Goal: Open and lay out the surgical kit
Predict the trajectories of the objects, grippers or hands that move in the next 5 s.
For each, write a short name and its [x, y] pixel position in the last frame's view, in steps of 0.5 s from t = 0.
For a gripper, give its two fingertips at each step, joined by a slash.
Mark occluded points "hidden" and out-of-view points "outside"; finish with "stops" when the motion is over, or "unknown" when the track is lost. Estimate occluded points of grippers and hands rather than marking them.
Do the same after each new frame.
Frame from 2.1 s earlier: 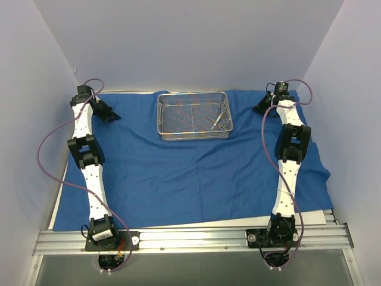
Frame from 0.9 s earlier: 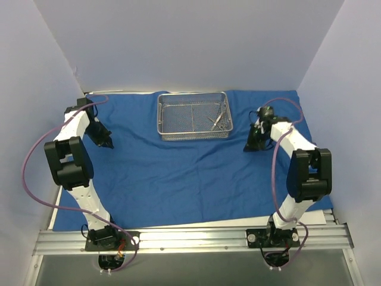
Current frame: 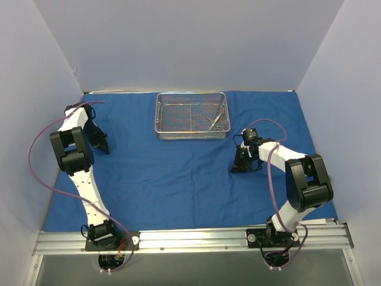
left gripper: [110, 153]/[108, 154] [108, 150]/[104, 153] [114, 153]/[112, 154] [117, 152]/[115, 153] [120, 148]/[118, 150] [121, 150]/[119, 151] [116, 152]/[114, 153] [121, 145]/[112, 151] [152, 111]/[140, 117] [160, 112]/[149, 115] [161, 115]/[154, 118]
right gripper: [231, 172]/[233, 173] [236, 157]/[238, 159] [252, 161]/[254, 162] [260, 162]/[263, 164] [269, 157]/[271, 159] [265, 156]/[267, 157] [256, 152]/[258, 154] [231, 124]/[245, 127] [221, 114]/[235, 118] [219, 112]/[232, 115] [221, 114]/[230, 116]

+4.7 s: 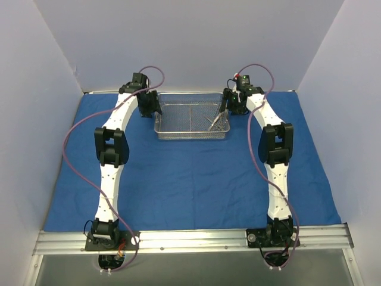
wire mesh tray: [192, 116] [192, 116] [192, 116] [215, 122] [240, 137] [250, 158] [252, 161] stops
steel ring-handled forceps: [214, 123] [214, 123] [215, 123] [239, 134] [264, 154] [271, 176] [272, 178] stops
steel tweezers: [214, 122] [214, 122] [215, 122] [239, 131] [265, 151] [271, 172] [272, 174] stops
steel scissors: [219, 120] [219, 120] [219, 120] [246, 133] [273, 155] [279, 178] [280, 180] stops
left gripper: [162, 114]/[152, 117] [161, 115]/[155, 118] [160, 117]/[157, 118] [181, 118]/[178, 119] [206, 125]/[203, 125] [218, 142]/[215, 142] [213, 136]/[205, 135] [207, 129]/[193, 126] [196, 128]/[183, 126] [187, 130]/[177, 130] [182, 129]/[173, 130]
right gripper: [220, 112]/[232, 114] [221, 115]/[229, 117] [223, 117]/[227, 119] [248, 129]/[253, 131] [275, 150]/[279, 153] [281, 172]/[286, 176] [278, 158]/[286, 165] [274, 142]/[286, 151] [270, 152]/[280, 159] [267, 160]/[275, 165] [267, 167]/[275, 171]

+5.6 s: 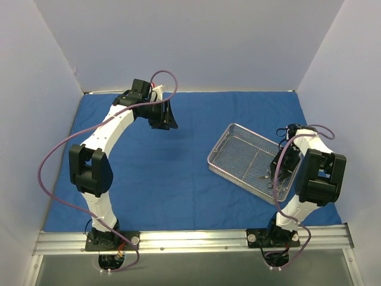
steel ring-handled forceps: [272, 179] [272, 179] [269, 178] [268, 178] [267, 177] [265, 176] [260, 162] [253, 150] [252, 154] [250, 162] [247, 161]
steel tweezers: [273, 176] [273, 175] [274, 174] [274, 173] [273, 172] [270, 169] [269, 159] [266, 147] hidden hidden hidden
left gripper: [177, 127]/[168, 129] [176, 127]/[168, 129] [172, 125]/[165, 127] [174, 124]/[165, 127] [174, 123]/[166, 126] [174, 125]/[166, 128] [183, 127]/[174, 129] [199, 130]/[189, 130] [205, 134]/[195, 133] [203, 137]/[193, 137] [202, 138]/[192, 139]
right gripper: [271, 176]/[279, 181] [268, 178]/[275, 182] [266, 180]/[271, 183] [261, 166]/[275, 171] [259, 166]/[275, 170] [261, 174]/[267, 176] [259, 163]/[262, 164] [253, 148]/[256, 150] [250, 151]/[253, 153] [247, 156]/[250, 157] [244, 155]/[247, 155]

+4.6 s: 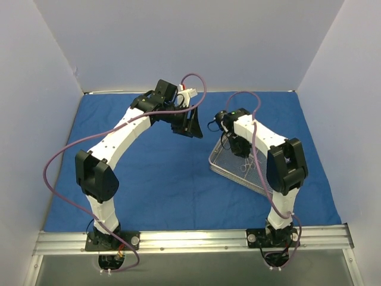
steel ring-handled forceps: [246, 163] [245, 161] [229, 161] [232, 156] [238, 149] [244, 157] [237, 162] [234, 165] stops
left gripper: [202, 138]/[192, 137] [203, 138]/[194, 140] [214, 136]/[206, 141] [217, 138]/[209, 143] [216, 138]/[208, 142] [223, 133]/[215, 138] [233, 144]/[225, 147] [233, 146]/[225, 148] [234, 148]/[226, 150] [229, 150]/[220, 150] [220, 152]/[211, 152]
right gripper: [245, 157]/[248, 157] [242, 155]/[245, 156] [226, 157]/[229, 157] [231, 152]/[233, 153] [240, 144]/[241, 148] [245, 155]/[247, 158] [236, 160]/[239, 163] [233, 160]/[236, 163] [231, 160]/[234, 163] [233, 160]/[238, 163] [238, 166]/[244, 169]

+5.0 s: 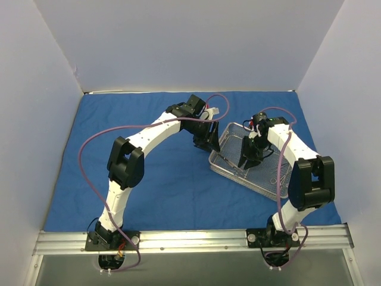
steel ring-handled forceps: [233, 166] [233, 166] [233, 166] [233, 166] [236, 165] [255, 161] [262, 146] [257, 162] [249, 155] [236, 136] [231, 132]
left gripper: [220, 152]/[211, 152] [218, 152]/[209, 152] [216, 152]/[207, 153] [214, 150]/[205, 151] [211, 148]/[202, 150] [211, 148]/[203, 150] [210, 145]/[202, 148] [211, 144]/[202, 147] [213, 144]/[204, 147] [219, 127]/[212, 133] [223, 131]/[217, 137]
right gripper: [239, 167]/[245, 169] [239, 169]/[245, 172] [238, 170]/[245, 173] [235, 168]/[241, 171] [236, 169]/[239, 171] [249, 161]/[252, 162] [257, 144]/[260, 147] [251, 161]/[254, 163] [244, 154]/[247, 156] [233, 132]/[236, 134] [228, 128]/[231, 130]

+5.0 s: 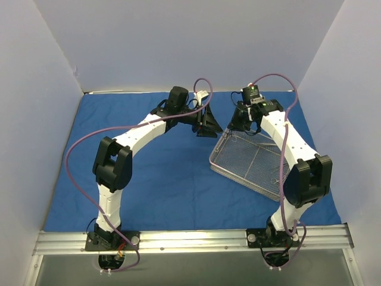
steel ring-handled forceps: [231, 132] [227, 130] [221, 129] [197, 130] [178, 128] [176, 128] [175, 131] stops
left gripper: [223, 131]/[217, 137] [223, 132]/[218, 136] [217, 134]/[216, 136] [195, 135]/[193, 137] [176, 133]/[174, 135] [175, 133]/[173, 135] [174, 133]/[171, 137] [171, 137]/[166, 143] [167, 141]/[160, 147] [165, 141]/[157, 146] [163, 141]/[155, 146]
right gripper: [228, 127]/[230, 129] [224, 125]/[227, 127] [220, 123]/[225, 126] [219, 120]/[238, 127] [245, 126]/[263, 134] [249, 129]/[267, 137] [251, 131]/[269, 140] [257, 138]/[275, 147] [265, 151]/[281, 160] [271, 169]/[281, 177] [272, 178]/[280, 184]

